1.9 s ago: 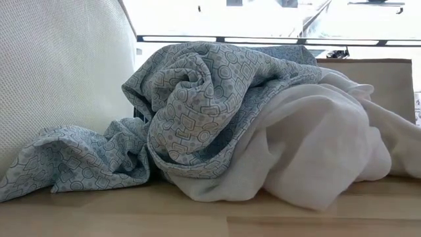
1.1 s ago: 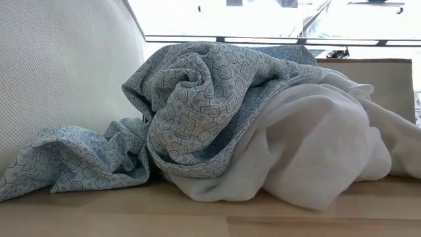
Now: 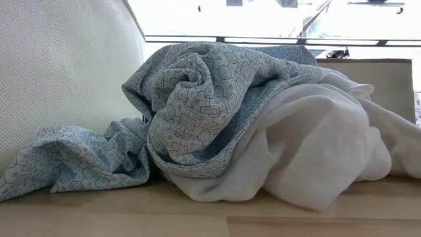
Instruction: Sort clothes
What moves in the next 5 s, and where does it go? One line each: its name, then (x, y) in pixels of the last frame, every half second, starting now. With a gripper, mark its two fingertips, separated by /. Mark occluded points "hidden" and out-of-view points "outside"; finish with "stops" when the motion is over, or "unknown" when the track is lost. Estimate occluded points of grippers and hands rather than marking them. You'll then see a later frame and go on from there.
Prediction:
light blue patterned garment: (174, 120) (174, 120) (174, 120) (172, 123) (173, 127) (176, 128) (179, 127) (182, 125) (183, 107) (183, 89) (250, 20)
large white shirt: (306, 142) (306, 142) (306, 142) (305, 142) (313, 144) (319, 144) (319, 144) (320, 144) (316, 135) (312, 126) (296, 126)
black robot gripper: outside outside outside (251, 99)/(289, 107) (262, 117)/(289, 122) (270, 120)/(288, 123) (272, 106)/(286, 109) (274, 92)/(284, 94) outside outside outside

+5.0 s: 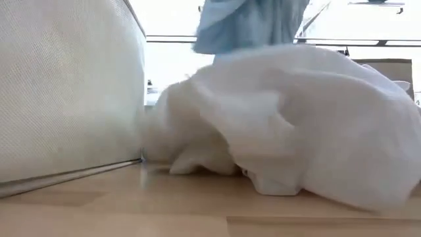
light blue patterned garment: (250, 20) (321, 32) (327, 37) (333, 42) (337, 63) hidden hidden hidden hidden hidden hidden
large white shirt: (296, 126) (289, 134) stops
black robot gripper: outside outside outside outside (313, 61)/(321, 62) (314, 95)/(322, 97) (298, 108)/(310, 110) (295, 101)/(319, 105) (305, 70)/(327, 75) (287, 20)/(296, 28) outside

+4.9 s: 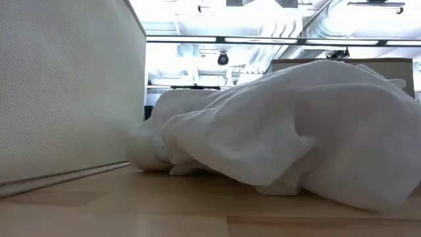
large white shirt: (289, 134) (289, 134) (289, 134) (282, 138) (276, 133) (269, 82) (279, 61) (286, 42) (324, 39) (314, 46) (304, 53)
black robot gripper: outside outside (234, 69)/(271, 47) (222, 148)/(306, 158) (247, 155)/(266, 158) (234, 26)/(249, 29) outside outside outside outside (295, 32)/(302, 33)

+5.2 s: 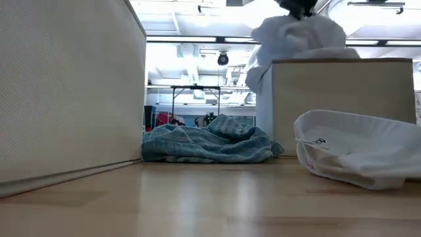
large white shirt: (300, 55) (292, 67) hidden hidden hidden hidden hidden hidden hidden hidden hidden
black robot gripper: (295, 32)/(302, 33) (291, 68)/(298, 70) (310, 93)/(318, 94) (315, 105)/(324, 106) (312, 106)/(328, 108) (300, 86)/(324, 89) outside outside outside (349, 61)/(387, 63) (359, 143)/(396, 148)

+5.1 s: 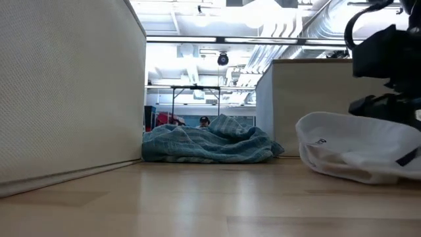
small white garment with label: (363, 148) (360, 148) (342, 89) (257, 2) hidden (308, 14) hidden hidden hidden hidden hidden
black robot gripper: (360, 159)/(398, 165) (392, 169)/(407, 172) (342, 16)/(353, 18) outside outside outside (314, 85)/(323, 86) (320, 107)/(332, 109) (310, 101)/(335, 105) (293, 70)/(316, 74) (263, 96)/(283, 98)

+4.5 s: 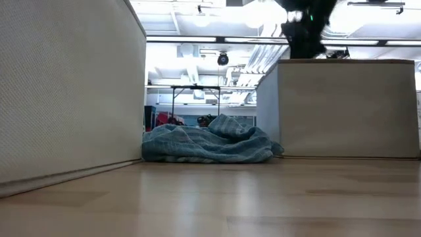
teal striped cloth: (211, 143) (211, 143) (211, 144) (212, 138) (218, 107) (224, 76) (243, 62) (281, 72) (312, 80) hidden hidden
black robot gripper: (293, 70)/(316, 74) (263, 96)/(283, 98) (232, 121)/(250, 123) (209, 132)/(225, 134) (216, 86)/(229, 88) (223, 40)/(233, 41) (245, 22)/(254, 24) (290, 48)/(298, 50) (329, 74)/(337, 76) (340, 98)/(351, 101) (321, 97)/(341, 100)

